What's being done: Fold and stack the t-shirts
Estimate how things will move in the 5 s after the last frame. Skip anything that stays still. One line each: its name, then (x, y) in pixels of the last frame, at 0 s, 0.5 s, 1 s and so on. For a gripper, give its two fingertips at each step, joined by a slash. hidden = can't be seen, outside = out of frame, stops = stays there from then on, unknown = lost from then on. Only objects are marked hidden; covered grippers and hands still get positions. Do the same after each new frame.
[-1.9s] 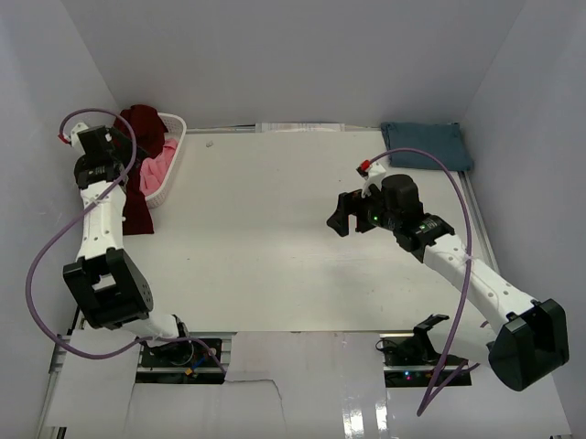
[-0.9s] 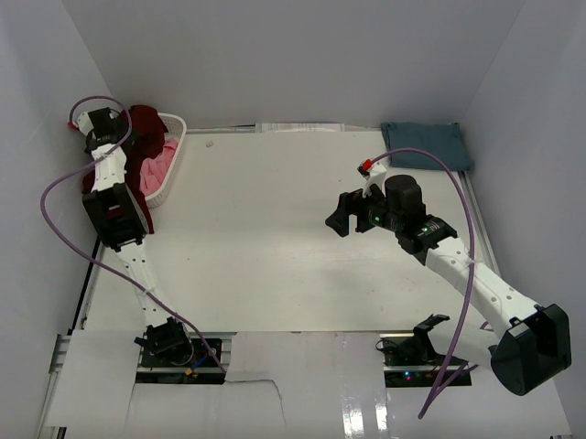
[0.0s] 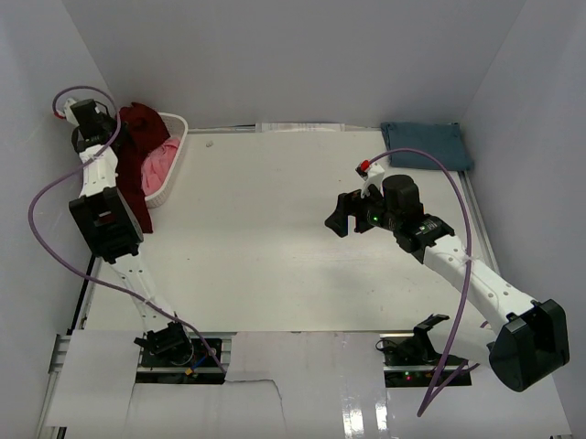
dark red t-shirt: (135, 159) (156, 139) (270, 173) (270, 270) (270, 273) (270, 273) (270, 273) (270, 273) (270, 272) (268, 270) (262, 254)
robot's left gripper: (124, 126)/(124, 126) (159, 76)/(159, 76) (209, 126)/(209, 126) (241, 200)/(250, 189) (213, 207)/(231, 193) (200, 225)/(210, 204) stops
robot's right gripper: (326, 221)/(348, 212) (326, 221)/(349, 212) (330, 216)/(354, 209) (321, 222)/(343, 214) (288, 272)/(305, 256) (275, 292)/(289, 276) (268, 296)/(279, 282) (269, 291)/(275, 284) (264, 288)/(276, 275) (271, 279)/(271, 279) (241, 184)/(241, 184)

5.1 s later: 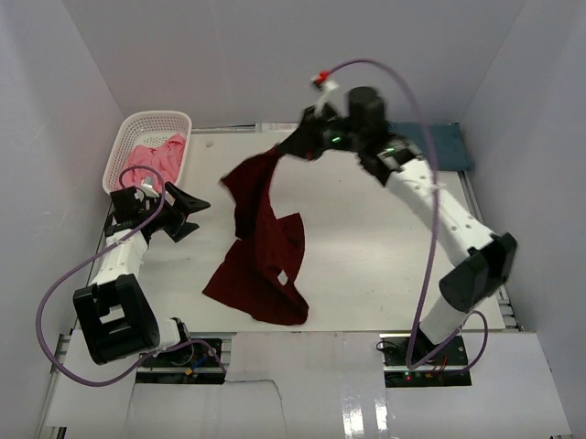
dark red t-shirt: (261, 251) (284, 242) (306, 234) (316, 232) (316, 230) (316, 230) (316, 230) (316, 230) (316, 230) (316, 230) (298, 224)
robot's left gripper: (198, 224)/(208, 204) (210, 225)/(221, 208) (236, 232)/(253, 220) (227, 228)/(244, 215) (185, 222)/(192, 199) (161, 221)/(163, 197) (160, 220)/(160, 195) (160, 220)/(160, 195) (160, 220)/(161, 195) (160, 219)/(161, 195) (182, 213)/(189, 192)
robot's right gripper: (274, 150)/(274, 150) (349, 148)/(349, 148) (373, 162)/(373, 162) (330, 189)/(353, 183) (273, 275)/(285, 259) (235, 273)/(243, 255) (229, 263)/(234, 251) (231, 262)/(237, 250) (230, 266)/(236, 255) (230, 266)/(230, 266) (279, 136)/(279, 136)

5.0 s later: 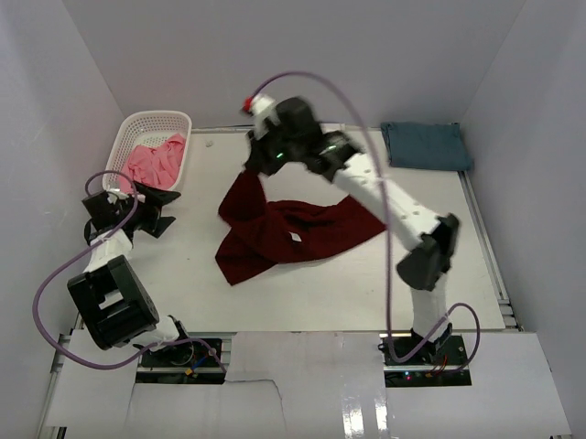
dark red t-shirt: (295, 226) (327, 205) (327, 209) (326, 210) (326, 210) (326, 210) (325, 210) (307, 204) (289, 216) (289, 235) (294, 238)
robot's left gripper: (174, 216)/(179, 194) (230, 202)/(248, 191) (226, 222)/(249, 218) (215, 235)/(238, 236) (229, 240)/(234, 240) (236, 243)/(244, 242) (237, 244)/(237, 244) (221, 196)/(221, 196) (187, 201)/(187, 201) (180, 227)/(207, 217) (184, 239)/(210, 231)
robot's right gripper: (248, 165)/(248, 165) (341, 102)/(341, 102) (330, 127)/(330, 127) (328, 129)/(328, 129) (327, 133)/(327, 133) (327, 134)/(327, 134) (327, 135)/(327, 135) (366, 127)/(366, 127) (370, 235)/(370, 235) (377, 250)/(377, 250) (393, 251)/(393, 251)

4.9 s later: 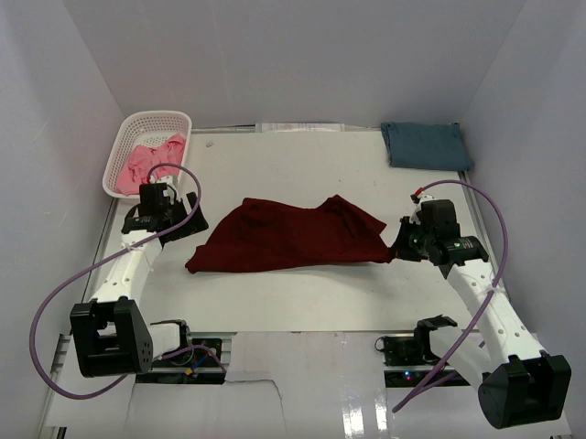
dark red t-shirt: (293, 238) (297, 238) (298, 238) (295, 225) (297, 206) (298, 204) (304, 211) (310, 215) stops
robot's left gripper: (179, 233)/(206, 224) (208, 253)/(230, 247) (218, 253)/(228, 251) (221, 217)/(222, 216) (224, 175)/(230, 172) (216, 229)/(230, 224) (204, 199)/(223, 194) (205, 206)/(223, 199) (219, 205)/(232, 196) (216, 189)/(229, 187) (224, 196)/(233, 194)
robot's right gripper: (391, 251)/(391, 251) (397, 242)/(397, 242) (395, 242)/(395, 242) (381, 222)/(381, 222) (378, 172)/(378, 172) (381, 207)/(381, 207) (386, 217)/(386, 217) (405, 225)/(405, 225) (399, 225)/(399, 225) (394, 224)/(394, 224) (394, 223)/(394, 223)

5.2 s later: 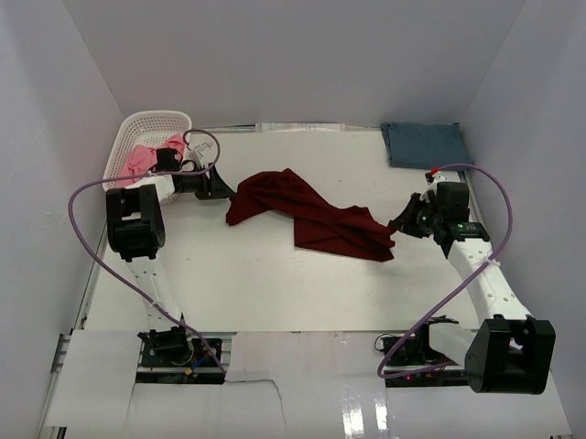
dark red t-shirt: (311, 216) (311, 216) (311, 216) (318, 212) (310, 197) (292, 184) (291, 200) (311, 215) (339, 235) (349, 260) (289, 215)
robot's left gripper: (227, 195)/(235, 193) (234, 196)/(236, 195) (236, 197)/(236, 197) (220, 174)/(220, 174) (179, 172)/(179, 172) (158, 135)/(158, 135) (134, 110)/(134, 110) (126, 113)/(126, 113) (106, 105)/(106, 105) (123, 137)/(123, 137) (147, 124)/(147, 124)
robot's right gripper: (393, 223)/(393, 223) (393, 224)/(393, 224) (392, 223)/(392, 223) (390, 183)/(390, 183) (405, 143)/(405, 143) (422, 105)/(422, 105) (457, 92)/(457, 92) (463, 91)/(463, 91) (534, 165)/(534, 165) (567, 188)/(567, 188) (413, 65)/(413, 65)

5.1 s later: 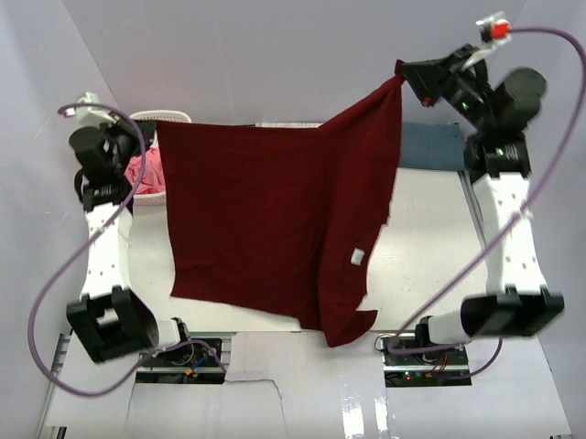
dark red t-shirt: (282, 209) (300, 118) (297, 153) (301, 204) (304, 224) (304, 222) stops
robot's left gripper: (153, 120)/(153, 120) (163, 56)/(163, 56) (189, 165)/(189, 165) (210, 243)/(210, 243) (194, 266)/(194, 266) (191, 263)/(191, 263) (188, 254)/(188, 254) (188, 245)/(188, 245) stops
robot's right gripper: (403, 63)/(403, 63) (419, 4)/(419, 4) (377, 151)/(377, 151) (376, 261)/(376, 261) (383, 282)/(383, 282) (380, 269)/(380, 269) (382, 238)/(382, 238) (382, 235)/(382, 235) (361, 250)/(361, 250) (378, 287)/(378, 287) (374, 244)/(374, 244)

